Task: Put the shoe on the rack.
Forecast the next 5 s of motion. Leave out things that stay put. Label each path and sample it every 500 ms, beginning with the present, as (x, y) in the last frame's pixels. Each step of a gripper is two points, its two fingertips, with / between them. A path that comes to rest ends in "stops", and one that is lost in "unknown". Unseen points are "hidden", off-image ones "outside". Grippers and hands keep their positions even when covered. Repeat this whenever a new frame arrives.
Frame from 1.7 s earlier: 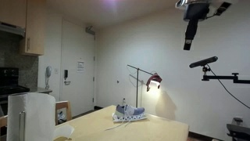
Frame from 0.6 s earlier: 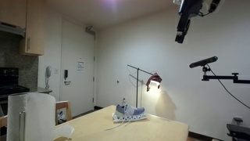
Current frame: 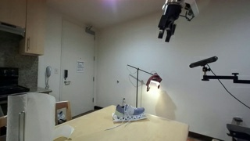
gripper: (166, 42)/(160, 39) (157, 59)/(148, 55) (155, 62)/(146, 57) (148, 65)/(137, 62) (144, 70)/(133, 66) (141, 72)/(131, 69) (139, 76)/(128, 73) (139, 76)/(128, 75) (136, 84)/(126, 84) (134, 90)/(123, 92) (133, 93)/(123, 95)

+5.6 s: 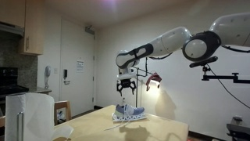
gripper: (132, 95)/(122, 96) (133, 100)/(122, 103) (133, 103)/(123, 108) (129, 102)/(119, 106) (128, 102)/(118, 106) (125, 103)/(115, 107) (123, 102)/(113, 106) (123, 104)/(113, 107) (124, 105)/(114, 107) (120, 106)/(116, 107) (120, 107)/(119, 107)

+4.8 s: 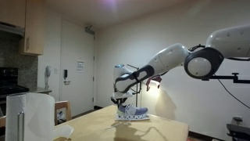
blue running shoe: (131, 112) (131, 109) (131, 109) (127, 108) (123, 105) (125, 105) (131, 108) (137, 110) (141, 111) (145, 114) (145, 114)
folded white paper towel: (132, 116) (132, 115) (132, 115) (132, 115) (132, 115) (133, 115) (137, 116) stops
gripper: (120, 106)/(118, 107) (120, 104)/(119, 104) (119, 102)/(118, 102) (118, 102)/(117, 102) (114, 96)/(113, 96) (117, 94)/(116, 94) (120, 101)/(119, 101) (124, 102)/(122, 102) (128, 102)/(127, 102) (132, 101)/(130, 101) (132, 102)/(130, 102)

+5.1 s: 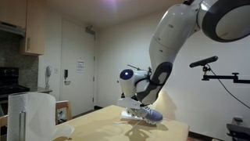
blue running shoe: (145, 114) (138, 103) (144, 99) (151, 94) (158, 90) (161, 85) (163, 85) (164, 85) (164, 82) (163, 84) (165, 88)
gripper: (131, 102)/(130, 102) (126, 90)/(125, 89) (142, 75)/(141, 74) (151, 74)/(149, 73) (151, 73)/(150, 73) (156, 69)/(155, 68) (159, 71)/(158, 70) (159, 72)/(158, 71) (163, 70)/(162, 69) (161, 73)/(160, 72) (161, 78)/(160, 77)

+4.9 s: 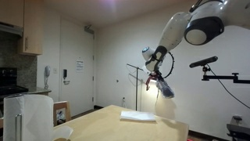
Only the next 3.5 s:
gripper: (160, 77)/(159, 76) (162, 77)/(161, 76) (163, 74)/(163, 74) (162, 75)/(161, 75) (166, 77)/(165, 75) (171, 75)/(172, 70) (164, 76)/(163, 70) (150, 77)/(147, 71)

